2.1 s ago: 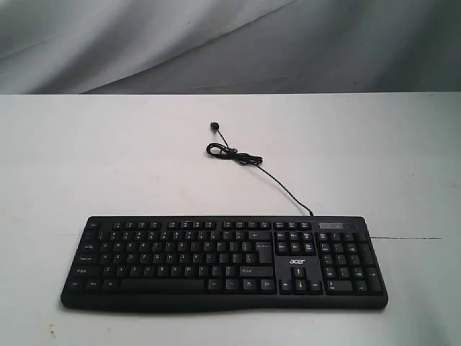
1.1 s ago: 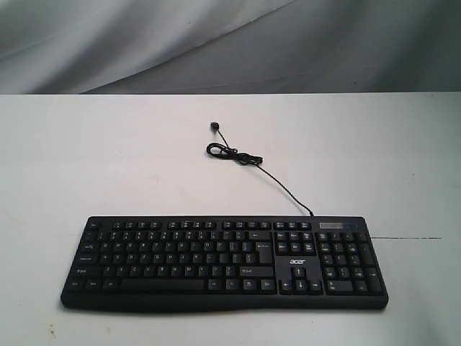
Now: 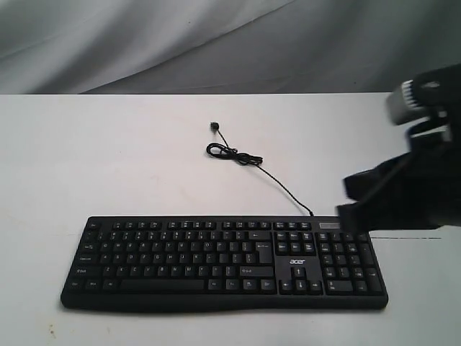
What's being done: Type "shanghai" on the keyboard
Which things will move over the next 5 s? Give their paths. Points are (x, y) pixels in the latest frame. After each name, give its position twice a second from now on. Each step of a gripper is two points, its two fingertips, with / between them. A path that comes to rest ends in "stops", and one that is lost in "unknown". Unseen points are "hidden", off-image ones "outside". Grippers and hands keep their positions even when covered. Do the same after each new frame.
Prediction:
robot's right gripper: (347, 187)/(347, 187) (112, 198)/(112, 198) (113, 226)/(113, 226) (109, 247)/(109, 247) (103, 251)/(103, 251) (104, 258)/(104, 258) (104, 258)/(104, 258) (105, 258)/(105, 258) (107, 261)/(107, 261) (111, 242)/(111, 242) (152, 247)/(152, 247)

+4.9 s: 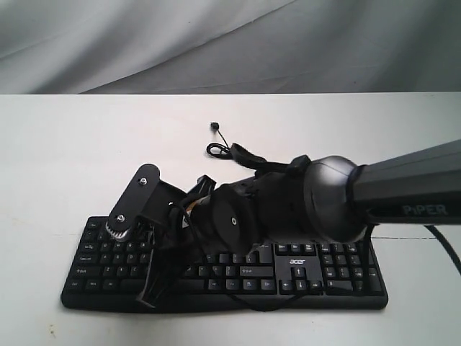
robot's right gripper: (150, 247)/(150, 247) (159, 252)/(159, 252) (161, 253)/(161, 253) (165, 252)/(165, 252) (165, 257)/(165, 257) (159, 254)/(159, 254) (120, 221)/(120, 221) (91, 251)/(91, 251) (92, 255)/(92, 255) (96, 261)/(96, 261) (103, 232)/(103, 232)

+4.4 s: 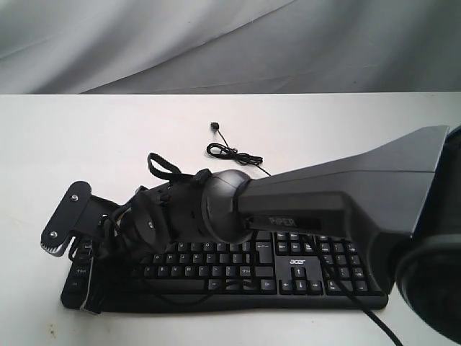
robot's right gripper: (96, 261)/(96, 261) (96, 240)/(96, 240) (166, 260)/(166, 260) (167, 265)/(167, 265) (170, 270)/(170, 270) (165, 260)/(165, 260) (145, 249)/(145, 249) (148, 250)/(148, 250) (150, 251)/(150, 251) (152, 257)/(152, 257) (149, 247)/(149, 247)

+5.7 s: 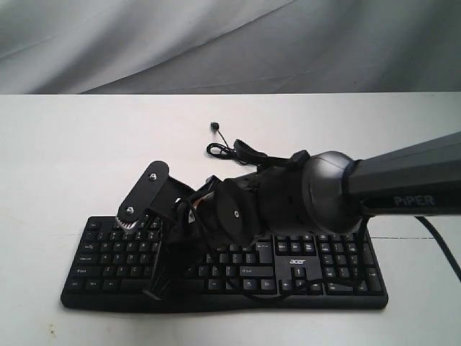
robot's right gripper: (160, 244)/(160, 244) (166, 253)/(166, 253) (168, 255)/(168, 255) (167, 252)/(167, 252) (157, 240)/(157, 240) (91, 240)/(91, 240) (92, 257)/(92, 257) (96, 262)/(96, 262) (93, 244)/(93, 244) (177, 237)/(177, 237) (194, 238)/(194, 238)

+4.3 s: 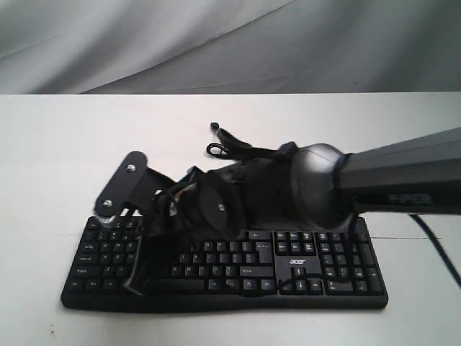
robot's right gripper: (142, 238)/(142, 238) (190, 231)/(190, 231) (189, 238)/(189, 238) (191, 243)/(191, 243) (191, 243)/(191, 243) (190, 241)/(190, 241) (221, 199)/(221, 199) (323, 180)/(323, 180) (419, 119)/(419, 119) outside outside

